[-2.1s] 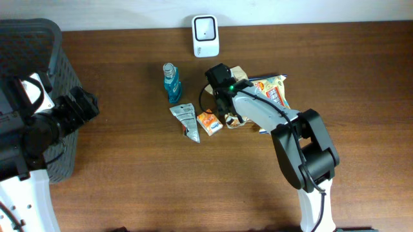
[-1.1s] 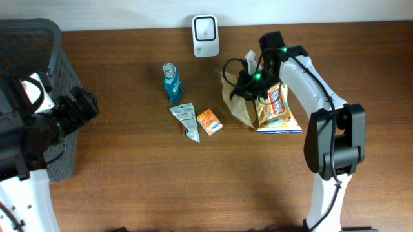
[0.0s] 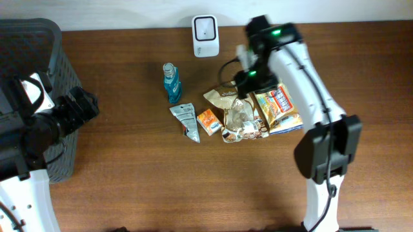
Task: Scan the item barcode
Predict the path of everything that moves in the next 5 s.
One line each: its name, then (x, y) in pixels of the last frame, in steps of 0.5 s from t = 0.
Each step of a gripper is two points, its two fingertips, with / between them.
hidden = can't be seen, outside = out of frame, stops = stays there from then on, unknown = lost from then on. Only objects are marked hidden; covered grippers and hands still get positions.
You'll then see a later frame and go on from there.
beige paper pouch: (237, 111) (237, 111) (236, 110) (235, 104) (233, 101) (237, 110) (239, 113) (239, 115) (239, 114) (236, 111) (234, 110)
robot's right gripper: (237, 98)/(255, 93) (214, 109)/(235, 99) (214, 105)/(235, 95) (229, 101)/(230, 101) (223, 86)/(223, 86) (233, 100)/(235, 101) (258, 89)/(272, 91) (224, 118)/(250, 109) (231, 120)/(248, 115) (231, 104)/(239, 102) (227, 114)/(246, 110)

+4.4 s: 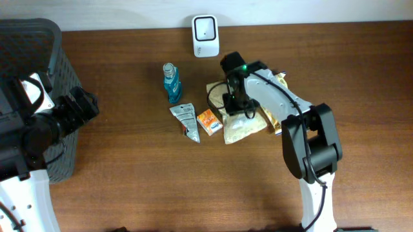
beige paper pouch: (237, 111) (235, 110) (233, 110) (234, 110) (225, 76) (213, 36) (205, 25) (248, 26) (326, 36) (395, 62) (402, 104)
robot's right gripper: (233, 113)/(243, 111) (226, 105)/(244, 102) (232, 113)/(239, 112) (235, 110)/(236, 110) (228, 75)/(229, 75) (215, 20)/(215, 20) (209, 15)/(209, 15) (209, 10)/(210, 10) outside outside outside

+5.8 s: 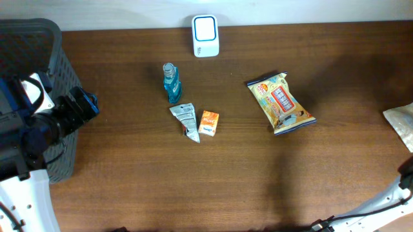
beige paper pouch: (405, 125) (403, 118) (403, 113) stops
yellow snack bag: (281, 104) (281, 104) (281, 104) (281, 104) (281, 104) (275, 108) (268, 113) (264, 115) (269, 117) (274, 119) (277, 119)
robot's right gripper: outside outside outside outside (281, 70)/(308, 72) (269, 101)/(286, 96) (257, 109)/(270, 109) (263, 105)/(265, 105) (271, 119)/(272, 118) (278, 108)/(281, 108) (278, 117)/(279, 117)

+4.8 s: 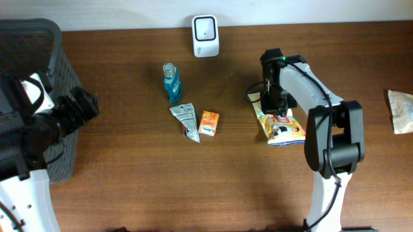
yellow snack bag: (277, 118) (277, 119) (264, 120) (239, 119) (237, 122) (230, 123) (212, 131) (216, 132) stops
small orange pack: (208, 123) (208, 123) (208, 123) (208, 123) (208, 123) (205, 124) (186, 129) stops
silver foil packet: (187, 121) (187, 121) (187, 121) (187, 121) (187, 121) (187, 121) (169, 124) stops
robot's right gripper: (277, 114)/(277, 114) (271, 113)/(290, 111) (263, 113)/(276, 114) (227, 120)/(239, 118) (218, 110)/(231, 108) (217, 117)/(227, 116) (199, 127)/(208, 125) (226, 118)/(236, 117) (217, 127)/(242, 118) (209, 153)/(222, 151) (239, 147)/(246, 148)

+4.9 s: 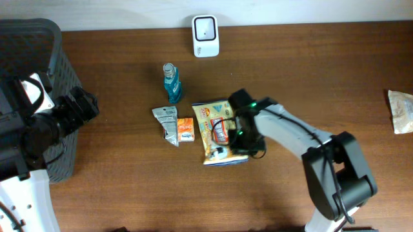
yellow snack bag: (219, 133) (221, 130) (224, 126) (232, 116) (230, 117) (217, 123) (214, 127) (221, 126) stops
small orange pack: (185, 130) (185, 130) (185, 131) (186, 140) (184, 142) (177, 152) (172, 157) stops
robot's left gripper: (65, 120)/(95, 98) (65, 120)/(95, 98) (65, 120)/(95, 98) (65, 120)/(95, 98) (65, 120)/(95, 98) (65, 120)/(95, 98) (65, 120)/(95, 98) (65, 120)/(95, 98) (65, 120)/(95, 98) (112, 118)/(130, 110) (165, 127)/(187, 123)
robot's right gripper: (234, 153)/(240, 153) (250, 105)/(257, 106) (223, 144)/(228, 145) (252, 123)/(257, 124) (240, 102)/(240, 102) (213, 120)/(213, 120) (223, 107)/(223, 107) (242, 125)/(242, 125) (250, 117)/(275, 119) (248, 109)/(276, 112) (253, 104)/(283, 108)

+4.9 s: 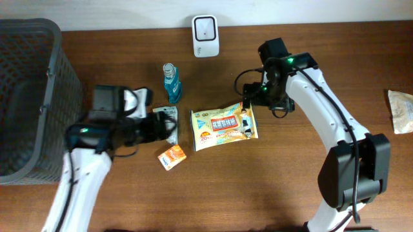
yellow snack bag: (224, 126) (224, 126) (224, 126) (224, 126) (229, 127) (212, 80) (216, 92) (239, 120) (240, 122) (240, 122) (239, 126)
robot's left gripper: (157, 127)/(178, 123) (185, 128)/(205, 125) (186, 129)/(207, 127) (193, 129)/(212, 124) (205, 128)/(205, 128) (182, 78)/(182, 78) (203, 89)/(203, 89) (234, 122)/(253, 147) (179, 91)/(204, 99) (155, 103)/(183, 107) (153, 104)/(184, 108)
robot's right gripper: (247, 104)/(276, 108) (267, 103)/(297, 110) (266, 109)/(296, 115) (262, 117)/(276, 121) (265, 125)/(267, 125) (296, 107)/(298, 107) (295, 108)/(299, 109) (301, 91)/(316, 95) (266, 85)/(269, 85) (241, 94)/(241, 94) (254, 109)/(257, 109)

